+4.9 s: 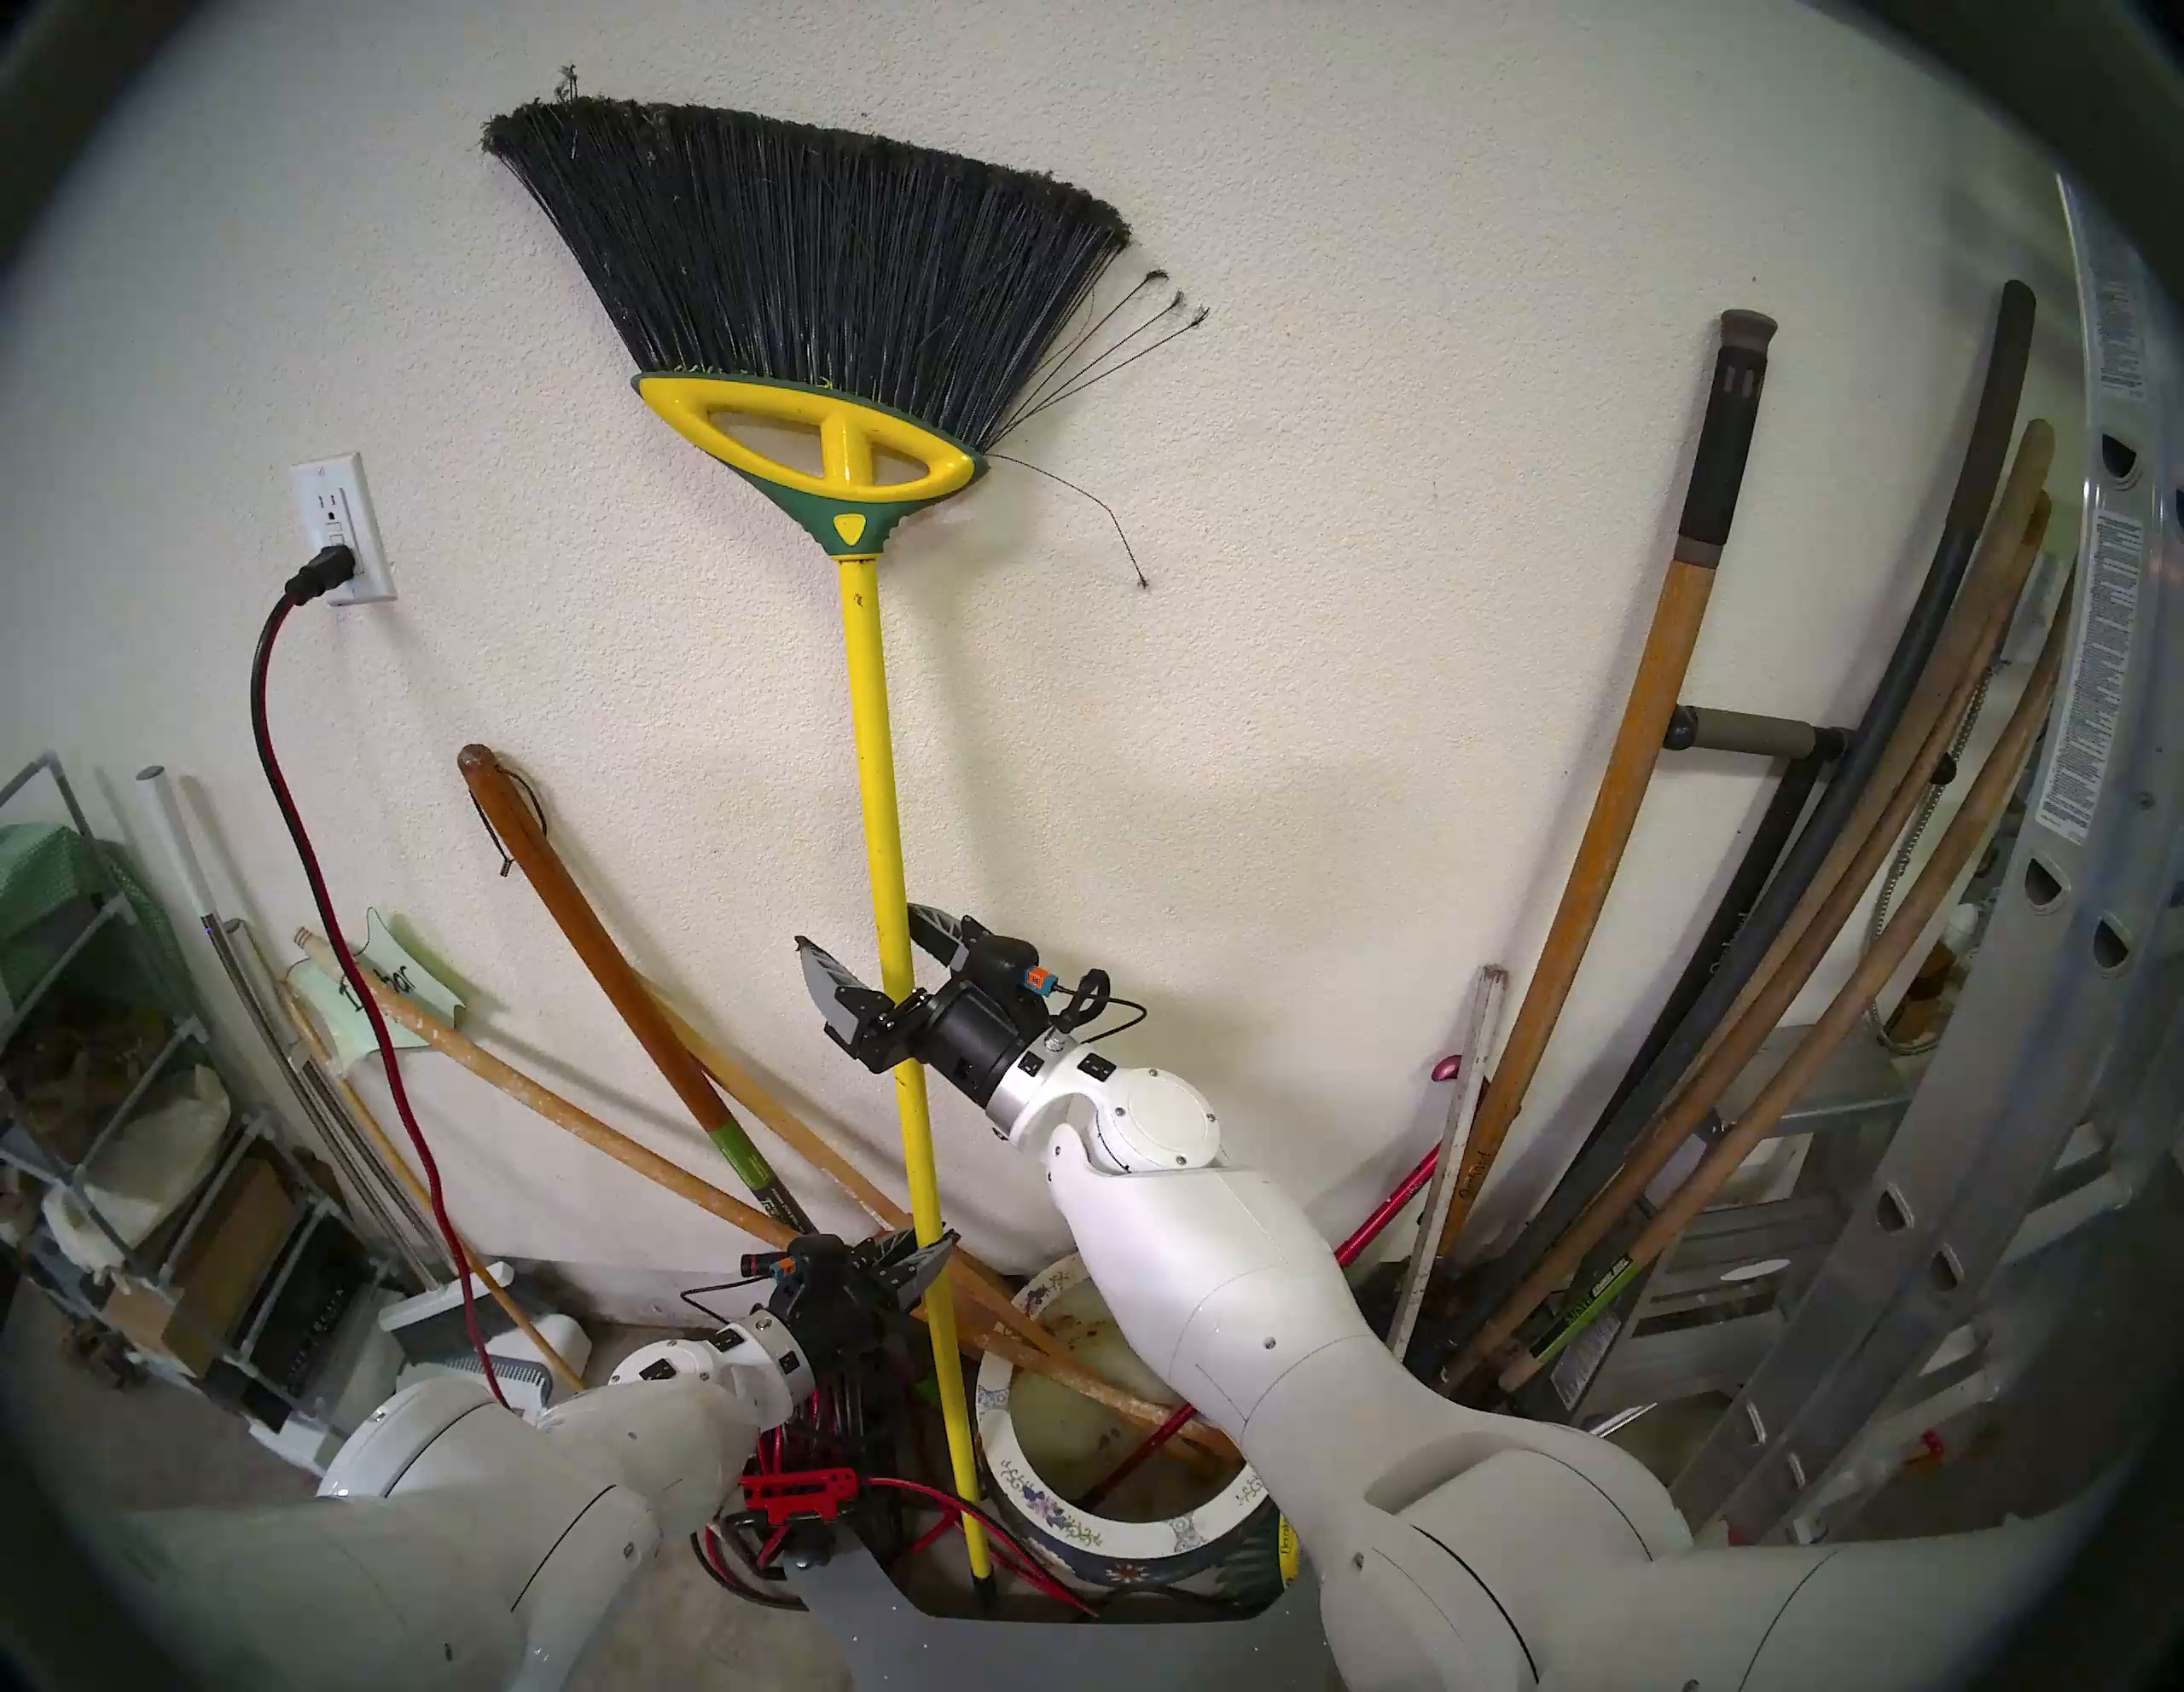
yellow broom with black bristles: [870, 693] [870, 693] [863, 693] [857, 693] [855, 693] [845, 693] [838, 693] [832, 693] [810, 691] [777, 689] [744, 686]
robot's left gripper: [935, 1222]/[947, 1229] [935, 1222]/[947, 1229] [932, 1220]/[944, 1227] [926, 1218]/[939, 1225] [925, 1218]/[937, 1224] [866, 1199]/[931, 1222] [871, 1198]/[934, 1221] [859, 1158]/[917, 1186] [823, 1134]/[881, 1154] [775, 1106]/[832, 1119] [822, 1104]/[874, 1130]
robot's right gripper: [876, 901]/[799, 939] [966, 871]/[882, 910] [1095, 835]/[1003, 858] [1217, 841]/[1122, 854] [1227, 857]/[1130, 869] [1218, 871]/[1120, 882] [1214, 883]/[1117, 893] [1207, 894]/[1113, 903] [1198, 895]/[1104, 904] stops

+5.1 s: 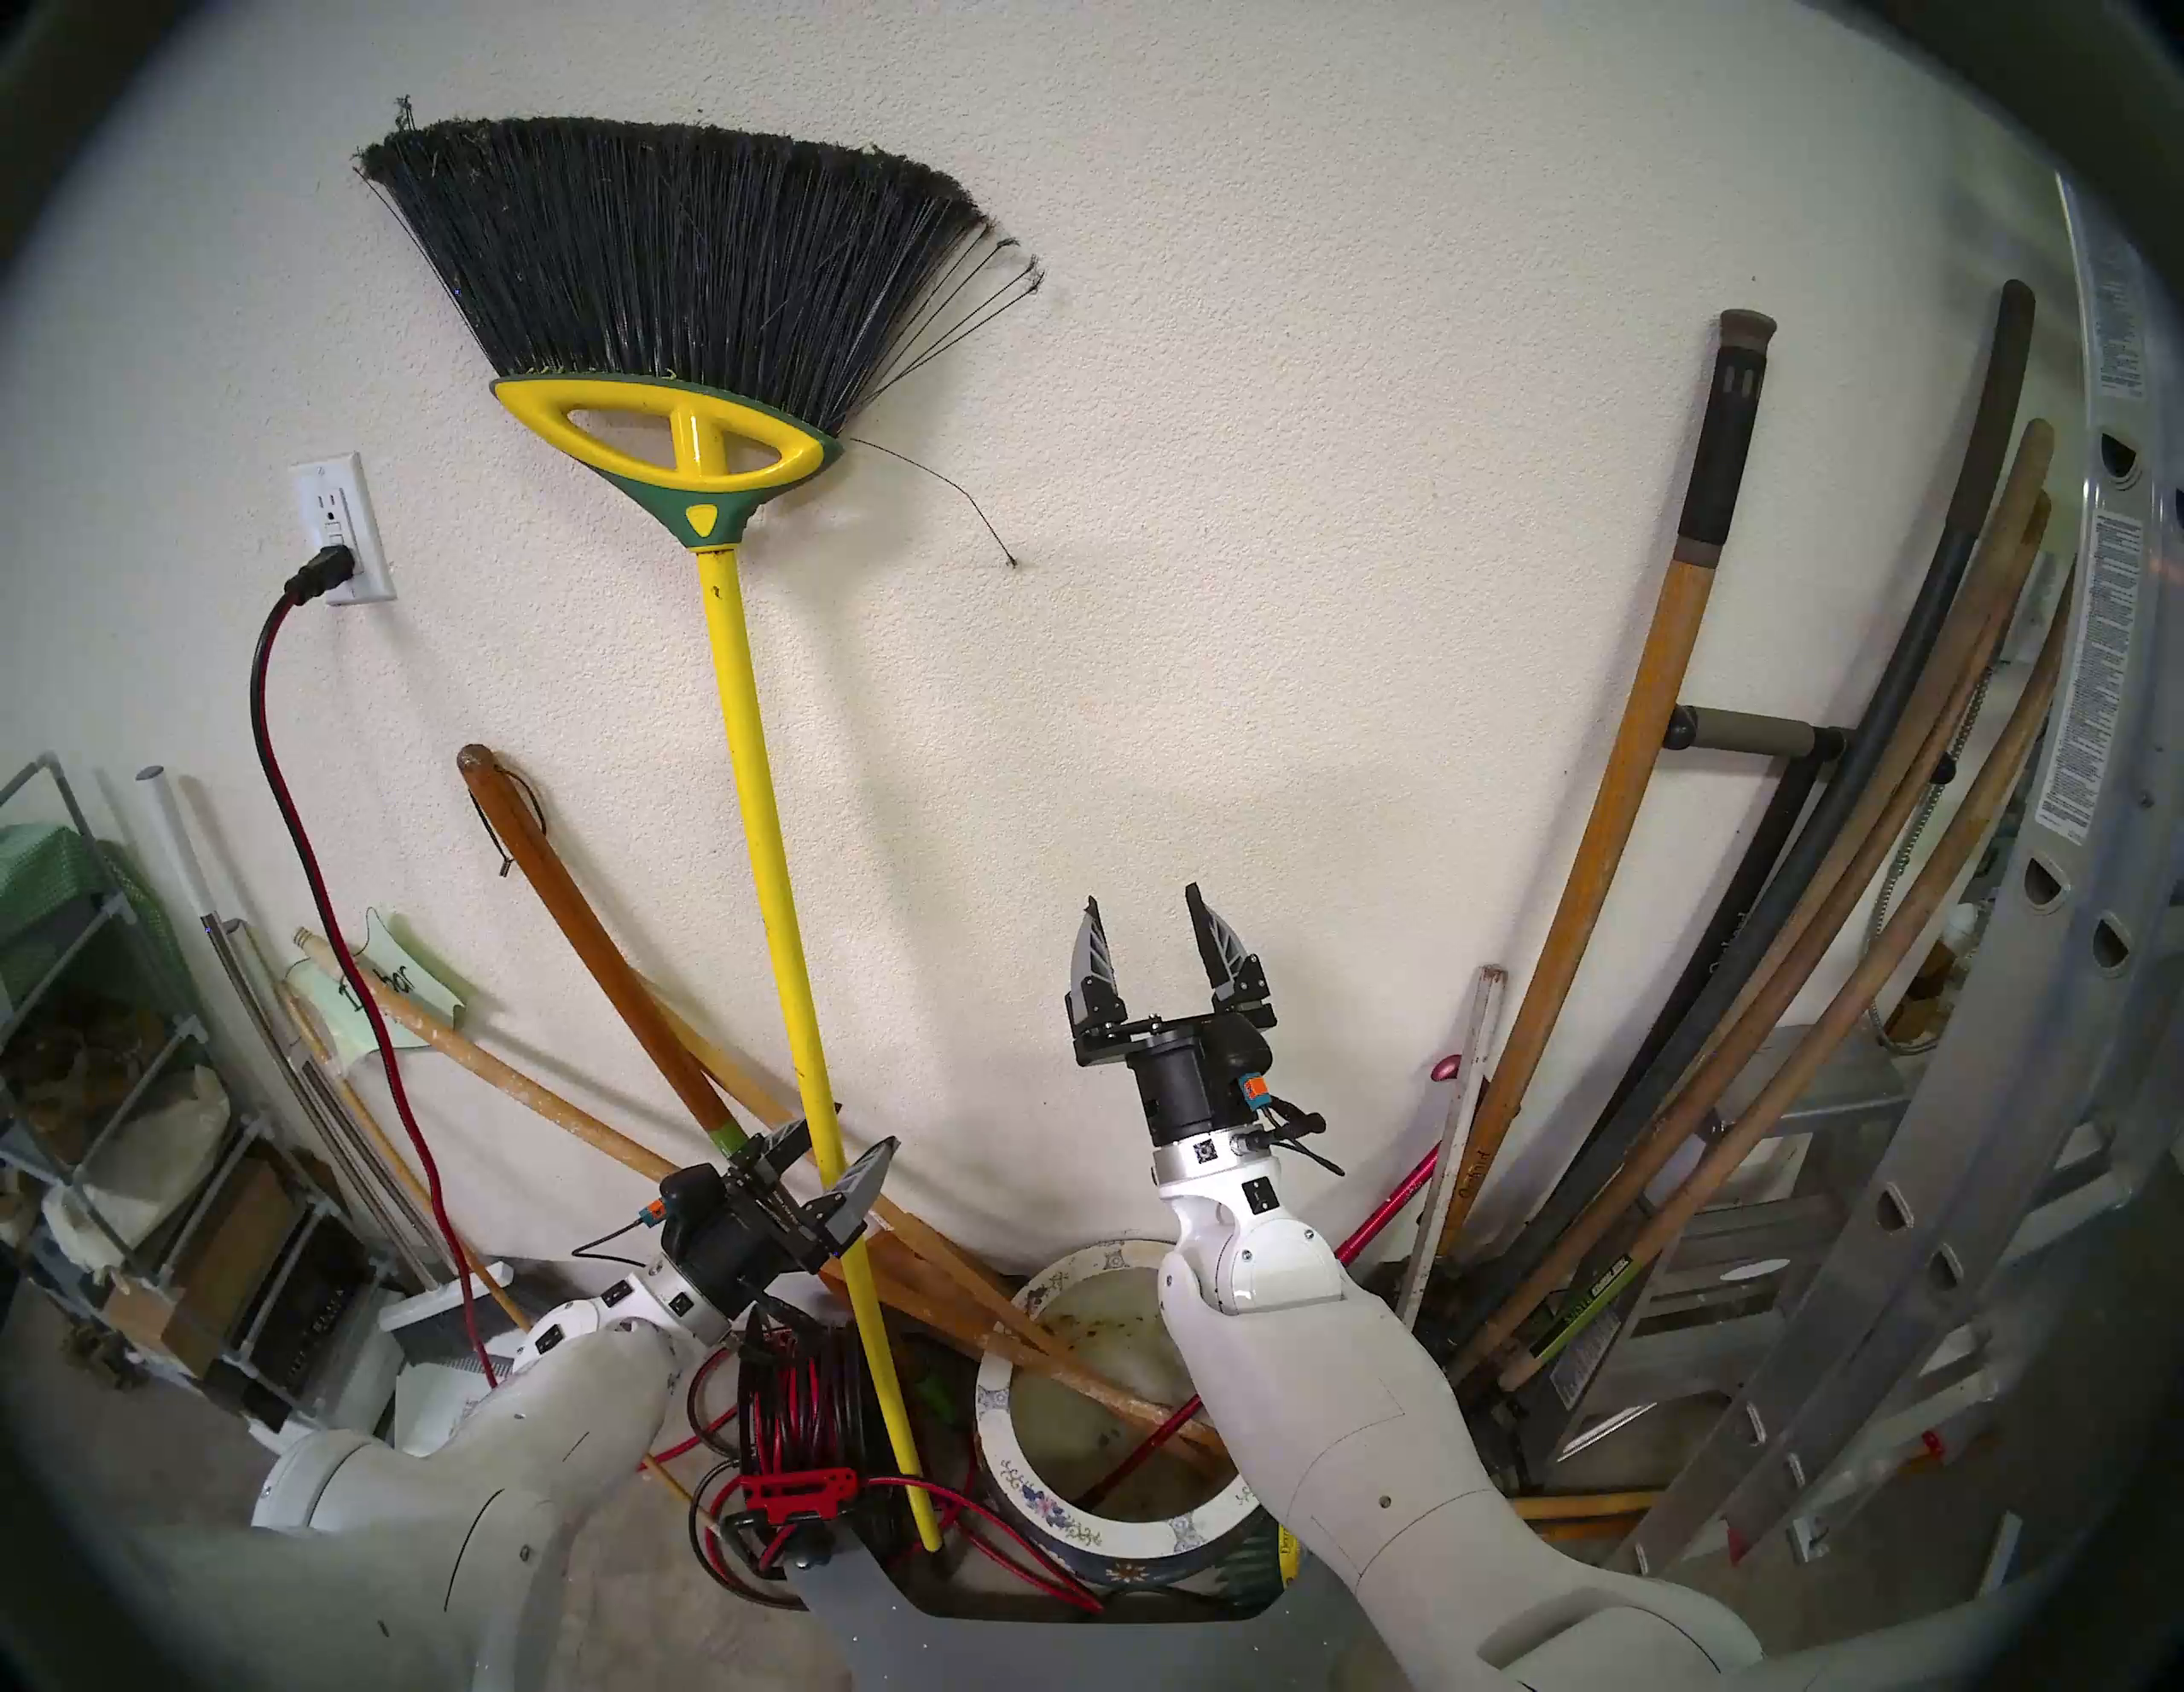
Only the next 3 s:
robot's left gripper: [835, 1106]/[886, 1135] [790, 1062]/[843, 1089] [722, 1011]/[777, 1033] [619, 947]/[680, 963] [455, 894]/[536, 894] [406, 903]/[500, 912] [470, 958]/[573, 979]
robot's right gripper: [1185, 893]/[1091, 902] [1188, 897]/[1094, 905] [1189, 906]/[1097, 913] [1187, 908]/[1096, 914] [1296, 804]/[1201, 802] [1445, 723]/[1340, 719] [1502, 737]/[1386, 737]

